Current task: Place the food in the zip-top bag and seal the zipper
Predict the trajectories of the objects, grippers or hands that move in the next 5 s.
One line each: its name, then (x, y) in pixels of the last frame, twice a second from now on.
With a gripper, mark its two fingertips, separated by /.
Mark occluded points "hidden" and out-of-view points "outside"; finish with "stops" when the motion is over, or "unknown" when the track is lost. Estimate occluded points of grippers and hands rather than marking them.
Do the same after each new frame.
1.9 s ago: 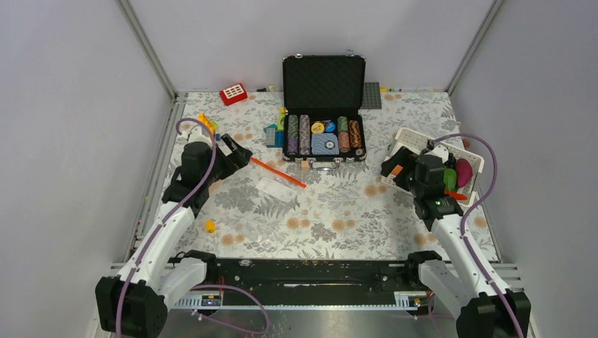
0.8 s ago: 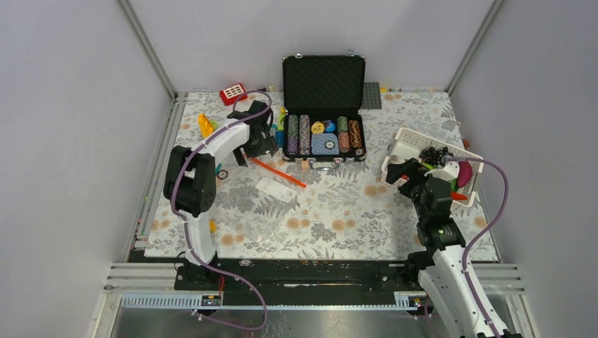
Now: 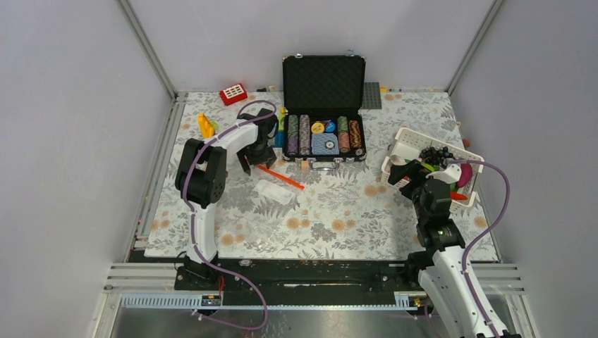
clear zip-top bag with orange zipper: (267, 190) (262, 193) (263, 199) (271, 199) (279, 199) (286, 199) (291, 197) (295, 195) (300, 195) (301, 192) (305, 186)
left gripper: (249, 174)/(269, 167) (260, 171)/(264, 171) (263, 171)/(268, 171) (277, 174)/(282, 173) (292, 177)/(295, 175) (305, 180)/(307, 177) (302, 181)/(306, 178) (312, 184)/(314, 155) (317, 188)/(318, 155) (319, 191)/(321, 159) (307, 186)/(311, 172)
right gripper: (389, 182)/(402, 193) (389, 182)/(402, 193) (386, 183)/(400, 194) (360, 183)/(374, 194) (335, 183)/(347, 194) (311, 183)/(322, 193) (313, 178)/(323, 188) (320, 174)/(324, 182) (324, 175)/(327, 182) stops

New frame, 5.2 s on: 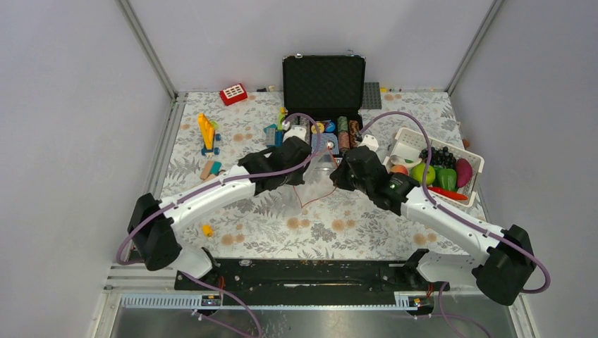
orange-pink peach: (399, 173) (399, 173) (399, 173) (399, 173) hidden (399, 173) (398, 172) (401, 170) (396, 166) (346, 166) (316, 172)
left gripper: (301, 183)/(305, 178) (284, 179)/(288, 175) (291, 182)/(294, 178) (301, 185)/(305, 181) stops
right gripper: (331, 176)/(334, 181) (332, 176)/(335, 182) (323, 176)/(332, 185) (338, 173)/(350, 182) (380, 163)/(395, 174) (388, 159)/(409, 172) (387, 165)/(409, 178) (393, 165)/(411, 177) (387, 159)/(405, 173) (337, 159)/(354, 171) (311, 166)/(329, 174)

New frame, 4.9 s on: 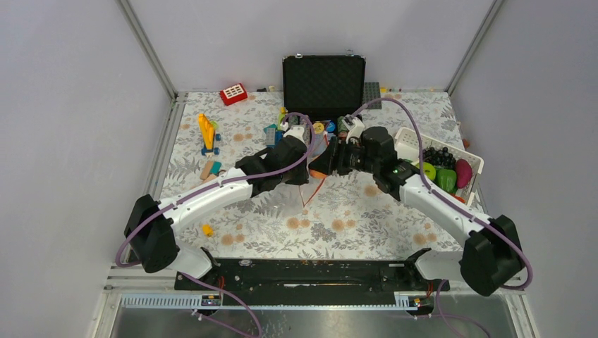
orange-pink peach: (319, 171) (306, 179) (293, 186) (290, 189) (286, 189) stops
green apple: (424, 173) (424, 173) (424, 173) hidden (423, 174) (423, 174) (424, 171) (426, 166) (412, 154) (337, 159) (326, 167)
right gripper: (310, 166)/(328, 175) (314, 164)/(332, 171) (318, 161)/(336, 168) (367, 151)/(384, 158) (393, 157)/(418, 164) (405, 166)/(434, 170) (408, 165)/(437, 170) (412, 159)/(437, 166) (402, 149)/(422, 160) (332, 158)/(349, 168) (317, 166)/(336, 172)

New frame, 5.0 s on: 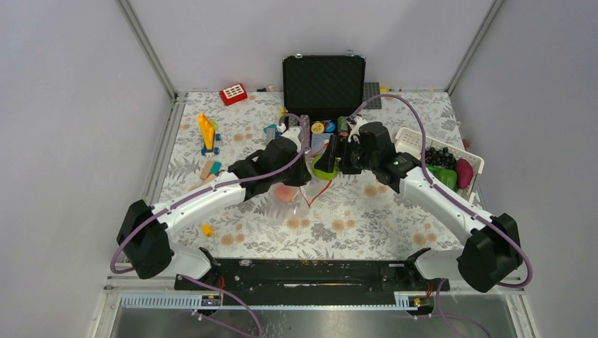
green apple: (325, 168) (310, 176) (295, 183) (292, 185) stops
white garlic bulb: hidden hidden (401, 166) (401, 165) (402, 164) (402, 163) (408, 159) (391, 159) (341, 164) (323, 167) (322, 171)
right gripper: (316, 166)/(335, 172) (346, 159)/(363, 166) (376, 153)/(390, 161) (390, 151)/(405, 161) (400, 150)/(415, 163) (407, 152)/(417, 161) (417, 151)/(422, 158) (401, 150)/(405, 157) (347, 148)/(353, 155) (330, 151)/(335, 157) (327, 154)/(333, 162)

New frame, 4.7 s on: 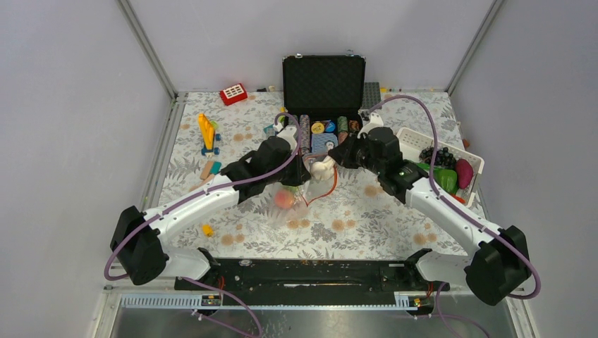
white garlic bulb: (322, 169) (322, 172) (321, 175) (321, 176) (320, 177) (319, 178) (319, 179) (318, 180) stops
right gripper: (329, 152)/(335, 160) (324, 156)/(331, 165) (320, 160)/(328, 169) (330, 158)/(338, 169) (339, 156)/(348, 170) (349, 154)/(358, 170) (359, 152)/(368, 170) (368, 151)/(378, 171) (378, 149)/(389, 171) (387, 147)/(399, 171) (397, 145)/(409, 172)

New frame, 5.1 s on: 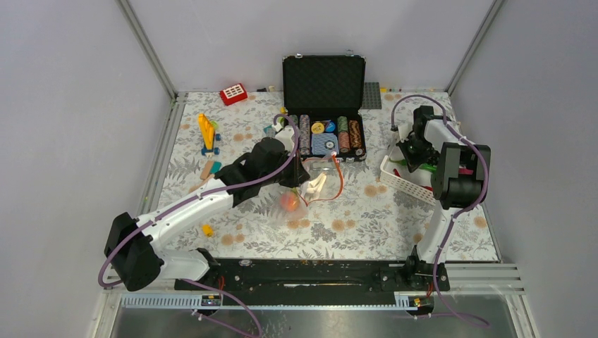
long green chili pepper: (423, 167) (422, 167) (421, 166) (420, 166) (420, 166) (422, 167) (423, 167) (426, 165) (439, 155) (446, 143) (404, 126)
red chili pepper: (441, 191) (441, 191) (441, 191) (441, 191) (440, 191) (428, 188) stops
left gripper: (306, 181)/(310, 176) (306, 181)/(310, 176) (304, 180)/(308, 176) (301, 178)/(305, 173) (299, 176)/(303, 171) (299, 176)/(303, 171) (297, 173)/(301, 169) stops
right gripper: (399, 145)/(411, 172) (410, 150)/(424, 166) (418, 148)/(431, 163) (420, 152)/(432, 168) (410, 167)/(426, 181) (400, 160)/(419, 180) (398, 159)/(416, 179) (403, 162)/(411, 173) (410, 156)/(416, 164) (411, 151)/(417, 158) (375, 151)/(381, 158)

